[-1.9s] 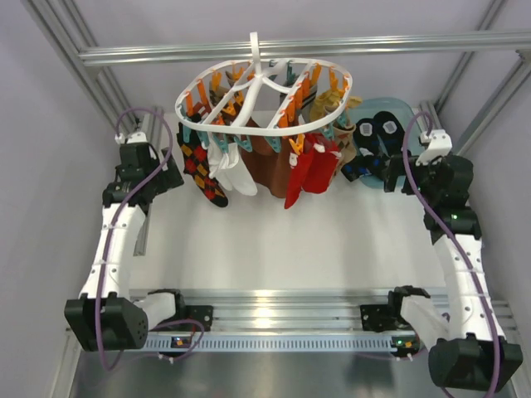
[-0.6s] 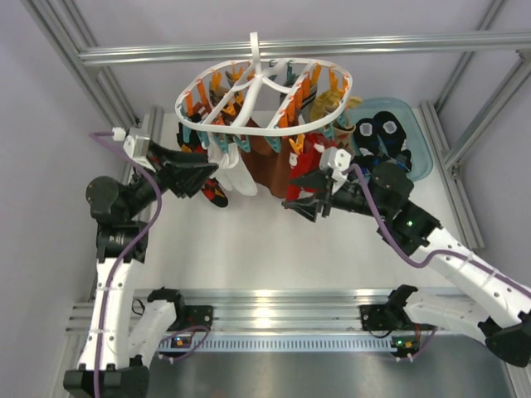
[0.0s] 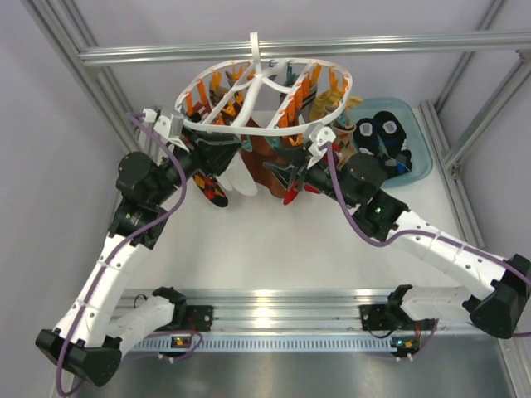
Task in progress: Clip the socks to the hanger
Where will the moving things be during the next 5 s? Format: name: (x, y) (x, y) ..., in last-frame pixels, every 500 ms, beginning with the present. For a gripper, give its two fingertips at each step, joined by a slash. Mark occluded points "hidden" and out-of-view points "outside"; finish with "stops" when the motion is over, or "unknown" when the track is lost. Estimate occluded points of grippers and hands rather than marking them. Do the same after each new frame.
robot's left gripper: (231, 136)/(241, 142) (231, 138)/(241, 141) (236, 136)/(237, 136) (237, 138)/(237, 138) (238, 139)/(238, 139) (240, 144)/(241, 144) (235, 152)/(245, 158) (243, 147)/(255, 151) (237, 139)/(254, 142) (241, 133)/(258, 135) (247, 134)/(255, 134)
robot's right gripper: (264, 162)/(272, 151) (261, 158)/(271, 146) (252, 161)/(265, 144) (242, 161)/(257, 139) (239, 157)/(251, 140) (248, 141)/(249, 139) (249, 145)/(251, 143) (248, 152)/(251, 149) (248, 153)/(250, 151) stops

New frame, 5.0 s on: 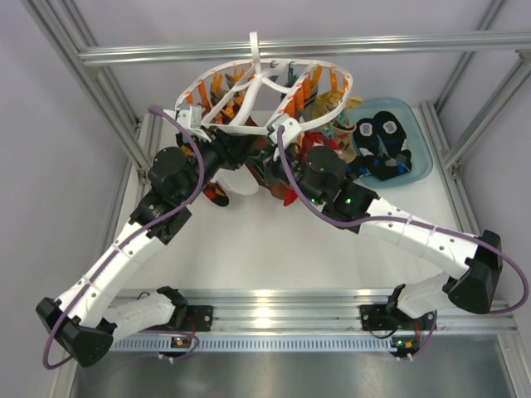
black sock with blue and grey patches: (391, 147) (391, 147) (391, 147) (391, 147) (391, 147) (392, 146) (393, 146) (399, 147) (397, 151) (354, 170) (308, 190)
robot's left gripper: (247, 134)/(254, 134) (250, 133)/(254, 133) (252, 134)/(257, 134) (253, 134)/(257, 134) (253, 134)/(258, 134) (254, 134)/(258, 134) (255, 135)/(260, 135) (255, 135)/(260, 135) (257, 135)/(262, 136) (260, 134)/(264, 134) (262, 135)/(266, 136)
robot's right gripper: (245, 155)/(248, 153) (238, 191)/(252, 168) (292, 192)/(310, 168) (383, 161)/(398, 160) (376, 169)/(389, 158) (383, 174)/(399, 159) (390, 170)/(390, 170) (408, 148)/(409, 147) (404, 127)/(405, 126) (323, 169)/(324, 168) (280, 180)/(281, 179)

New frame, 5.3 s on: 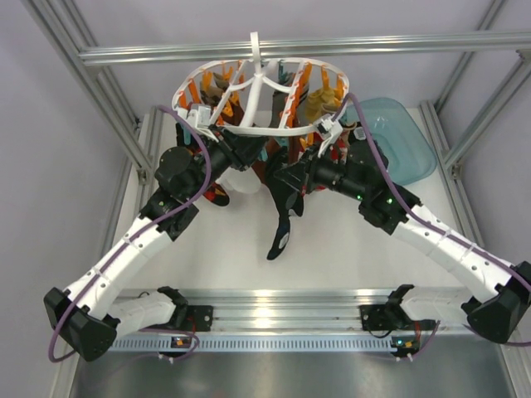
robot's left gripper: (263, 136)/(268, 136) (265, 137)/(269, 138) (266, 138)/(270, 138) (267, 138)/(271, 139) (270, 140)/(274, 140) (270, 139)/(274, 140) (269, 138)/(273, 139) (269, 138)/(273, 139) (268, 138)/(272, 139) (257, 141)/(273, 145) (241, 142)/(262, 148)
robot's right gripper: (276, 172)/(276, 172) (273, 171)/(274, 171) (271, 180)/(272, 179) (271, 180)/(272, 180) (272, 181)/(273, 180) (270, 182)/(271, 181) (270, 178)/(271, 177) (269, 171)/(270, 170) (274, 167)/(275, 167) stops

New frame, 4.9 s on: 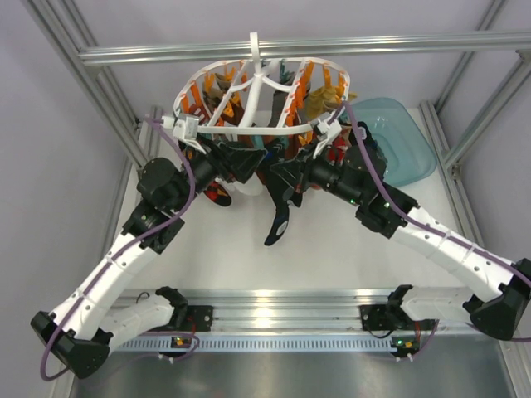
black sock with blue and grey patches: (279, 192) (270, 185) (261, 177) (263, 183) (261, 182) (261, 182) (261, 182) (260, 183) (256, 187) stops
robot's left gripper: (244, 143)/(264, 149) (225, 141)/(246, 148) (232, 144)/(251, 152) (236, 141)/(254, 151) (237, 141)/(255, 151) (239, 145)/(256, 153) (246, 146)/(260, 150) (246, 145)/(258, 149) (253, 146)/(267, 151) (252, 142)/(270, 146) (250, 139)/(268, 141)
robot's right gripper: (272, 165)/(273, 165) (270, 172)/(277, 166) (292, 170)/(303, 160) (285, 158)/(299, 146) (276, 155)/(290, 143) (277, 149)/(282, 144) (275, 147)/(279, 144) (267, 150)/(270, 147) (258, 155)/(261, 152) stops

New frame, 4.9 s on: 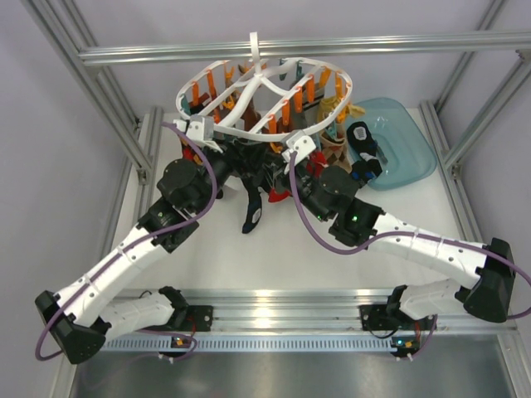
black sock with blue and grey patches: (253, 187) (252, 187) (249, 187) (243, 186) stops
robot's left gripper: (249, 139)/(267, 141) (258, 138)/(266, 139) (260, 138)/(267, 138) (262, 138)/(268, 139) (264, 139)/(270, 140) (256, 140)/(264, 141) (243, 135)/(259, 137) (253, 133)/(259, 134) (255, 133)/(261, 133) stops
robot's right gripper: (257, 158)/(261, 155) (258, 158)/(262, 155) (259, 172)/(269, 164) (259, 168)/(271, 158) (258, 158)/(263, 154) (256, 158)/(259, 155) (255, 156)/(258, 154) (255, 155)/(257, 153) (259, 188)/(271, 173) (312, 178)/(322, 172) (364, 194)/(386, 180)

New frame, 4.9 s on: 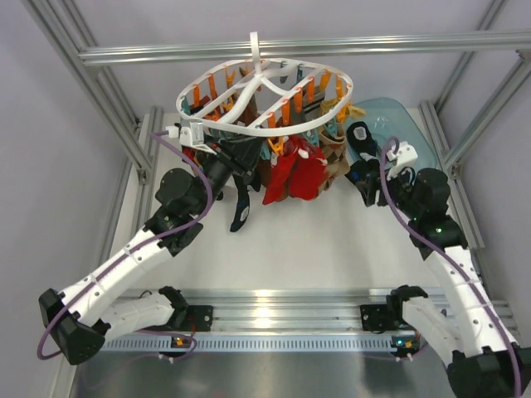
black sock with blue and grey patches: (363, 156) (363, 156) (363, 155) (363, 153) (364, 150) (370, 161) (372, 175) (327, 188) (281, 198) (278, 201) (277, 204)
robot's left gripper: (257, 134)/(263, 134) (260, 134)/(265, 135) (263, 135)/(268, 135) (263, 135)/(269, 135) (265, 134)/(271, 135) stops
robot's right gripper: (357, 183)/(377, 175) (358, 214)/(371, 188) (359, 196)/(369, 175) (359, 175)/(363, 167) (366, 162)/(367, 161) (391, 124)/(392, 123) (383, 152)/(384, 151) (323, 199)/(323, 198) (292, 176)/(292, 175) (289, 172)/(289, 171) (286, 170)/(286, 169)

